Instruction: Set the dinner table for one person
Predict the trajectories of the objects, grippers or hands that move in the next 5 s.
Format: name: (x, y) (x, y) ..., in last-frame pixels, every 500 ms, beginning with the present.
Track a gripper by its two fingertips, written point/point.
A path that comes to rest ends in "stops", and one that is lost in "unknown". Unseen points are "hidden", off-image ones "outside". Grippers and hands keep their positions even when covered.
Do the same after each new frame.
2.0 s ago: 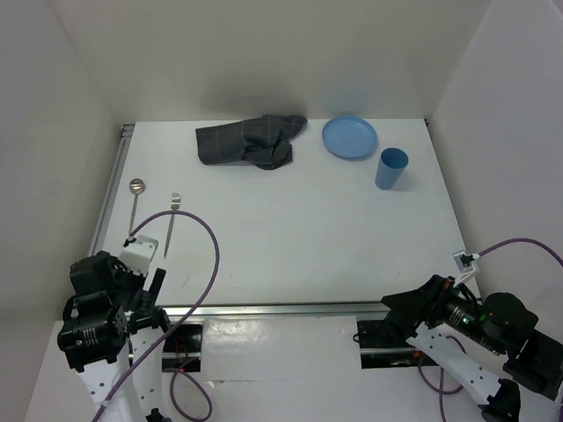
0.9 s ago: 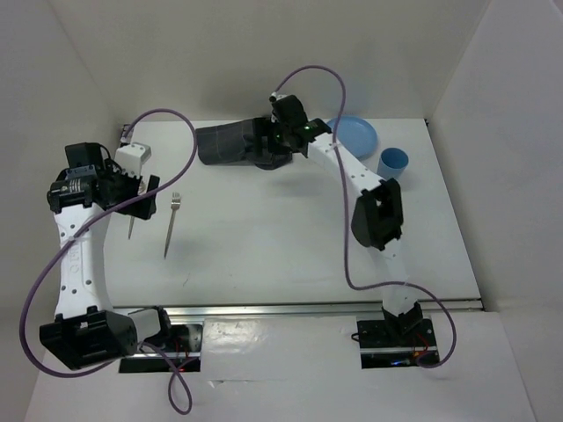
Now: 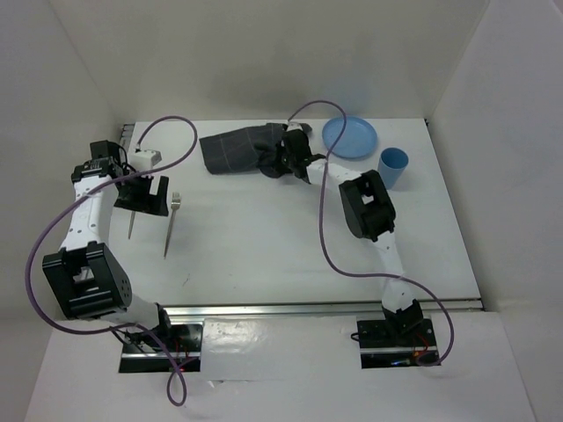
dark checked cloth placemat: (254, 149) (262, 196) (265, 209) (265, 210) (265, 211) (263, 198) (259, 204) (268, 231) (270, 222) (271, 216) (271, 216)
robot's left gripper: (141, 208)/(167, 213) (180, 217)/(201, 224) (193, 176)/(214, 181) (211, 180)/(229, 185) (219, 186)/(219, 186) (193, 152)/(193, 152) (164, 182)/(164, 182) (174, 188)/(174, 188) (197, 169)/(197, 169) (176, 151)/(199, 156) (196, 205)/(216, 214)
robot's right gripper: (274, 167)/(274, 167) (273, 227)/(296, 226) (327, 185)/(348, 196) (319, 189)/(338, 202) (327, 198)/(327, 198) (344, 170)/(344, 170) (369, 172)/(369, 172) (364, 184)/(364, 184) (346, 172)/(346, 173) (338, 159)/(360, 164) (337, 215)/(338, 215)

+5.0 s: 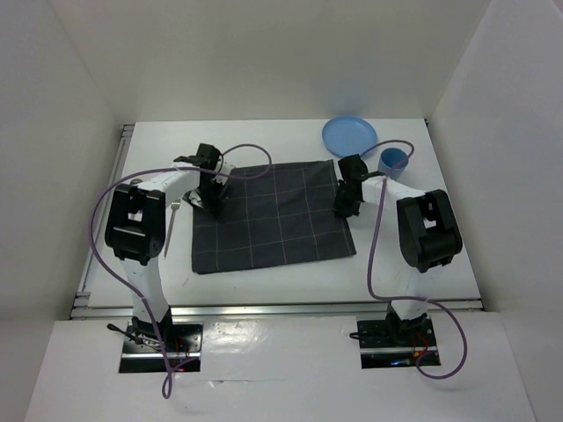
dark checked cloth placemat: (271, 216) (267, 232) (267, 236) (267, 236) (267, 234) (270, 232) (273, 230) stops
robot's left gripper: (196, 207)/(215, 216) (194, 214)/(213, 223) (196, 210)/(215, 218) (201, 191)/(220, 198) (200, 191)/(219, 196) (200, 193)/(219, 197) (199, 196)/(218, 200) (196, 193)/(218, 197) (192, 173)/(216, 178) (190, 186)/(214, 190) (181, 183)/(205, 185)
robot's right gripper: (337, 216)/(337, 216) (343, 246)/(344, 247) (331, 174)/(331, 174) (326, 187)/(326, 187) (336, 175)/(336, 175) (335, 210)/(335, 210) (338, 198)/(338, 198) (336, 189)/(345, 193) (336, 139)/(349, 150) (332, 145)/(335, 161) (333, 145)/(332, 161)

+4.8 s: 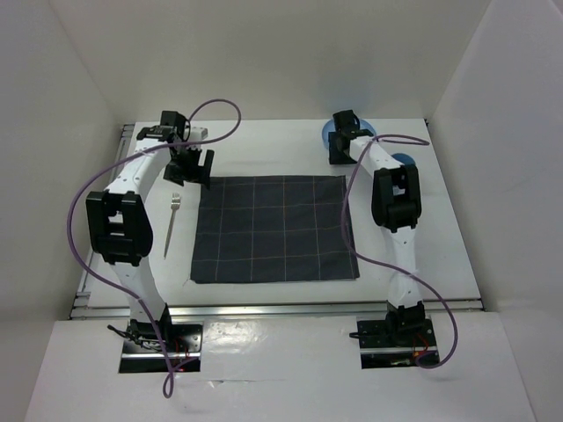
blue plate: (349, 137) (349, 137) (351, 134) (324, 131) (289, 137) (270, 178) (266, 214) (266, 227) stops
robot's left gripper: (184, 184)/(209, 187) (181, 186)/(204, 188) (179, 185)/(203, 187) (178, 185)/(202, 187) (162, 182)/(187, 182) (156, 190)/(181, 190) (158, 191)/(183, 191) (158, 191)/(183, 191) (156, 194)/(181, 195) (161, 218)/(181, 225) (172, 226)/(172, 226)
robot's right gripper: (331, 143)/(332, 159) (342, 143)/(340, 158) (342, 155)/(342, 155) (343, 153)/(343, 154) (298, 156)/(299, 157) (294, 189)/(295, 189) (292, 219)/(293, 219) (295, 230)/(296, 230) (288, 230)/(305, 232) (289, 210)/(310, 211) (291, 205)/(313, 206)

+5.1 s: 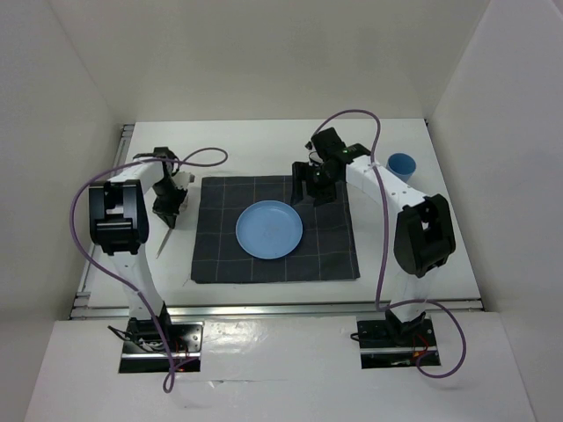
metal fork: (172, 224) (174, 201) (218, 218) (218, 227) stops
metal spoon: hidden (135, 207) (135, 207) hidden hidden (135, 207) (135, 207) (135, 207) (139, 207) (156, 196) (187, 190)
robot's left gripper: (173, 226)/(173, 226) (176, 203)/(176, 203) (219, 219)/(219, 219) (218, 229)/(218, 229) (211, 230)/(227, 230) (164, 183)/(192, 187) (134, 199)/(157, 199) (126, 205)/(149, 203) (141, 206)/(141, 206) (156, 203)/(156, 203) (191, 187)/(191, 187)
robot's right gripper: (292, 204)/(313, 205) (293, 193)/(314, 193) (299, 196)/(321, 196) (303, 193)/(326, 194) (304, 193)/(327, 193) (302, 194)/(325, 194) (293, 194)/(314, 194) (292, 194)/(313, 195) (292, 189)/(314, 190) (269, 204)/(287, 202) (214, 201)/(228, 202)

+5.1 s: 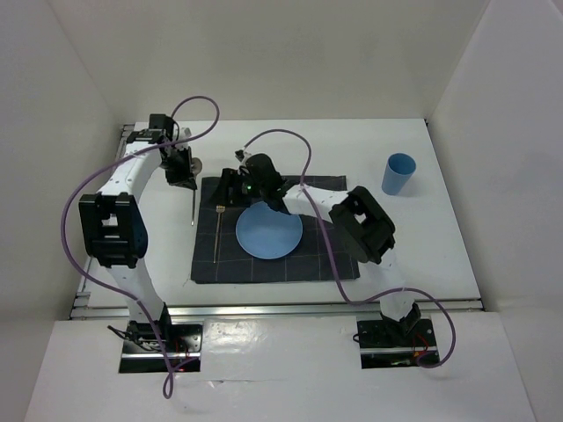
metal spoon: (194, 189) (200, 186) (202, 187) (203, 188) (222, 185) (279, 187) (323, 218) (323, 228) (324, 231) stops
robot's left gripper: (195, 187)/(195, 187) (201, 185)/(201, 185) (203, 185)/(203, 185) (205, 185)/(205, 185) (195, 178)/(205, 176) (159, 189)/(172, 186) stops
robot's right gripper: (208, 203)/(222, 204) (198, 197)/(209, 201) (198, 202)/(204, 205) (197, 204)/(199, 204) (211, 204)/(212, 205) (274, 196)/(275, 196) (320, 233)/(321, 234) (319, 238)/(320, 238) (319, 243)/(319, 245) (320, 243)/(323, 248) (320, 240)/(324, 247)

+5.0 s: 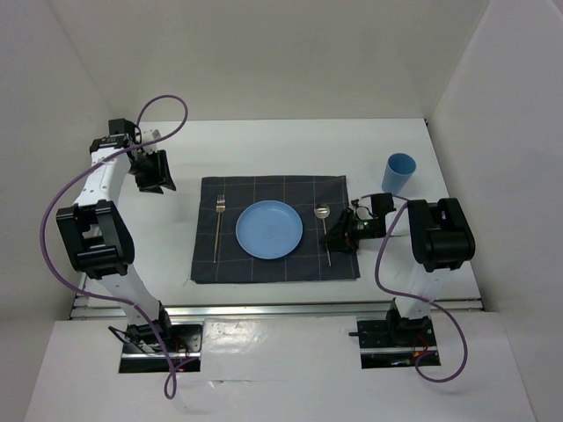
blue cup: (398, 173) (398, 173) (398, 173) (398, 173) (398, 173) (398, 173) (398, 173) (398, 173) (398, 173) (394, 169) (380, 155)
robot's right gripper: (320, 240)/(324, 247) (320, 239)/(324, 246) (320, 240)/(326, 247) (320, 240)/(329, 248) (320, 244)/(330, 249) (320, 244)/(329, 249) (326, 243)/(337, 249) (366, 179)/(389, 192) (403, 157)/(423, 172) (412, 171)/(412, 171) (390, 151)/(390, 151)

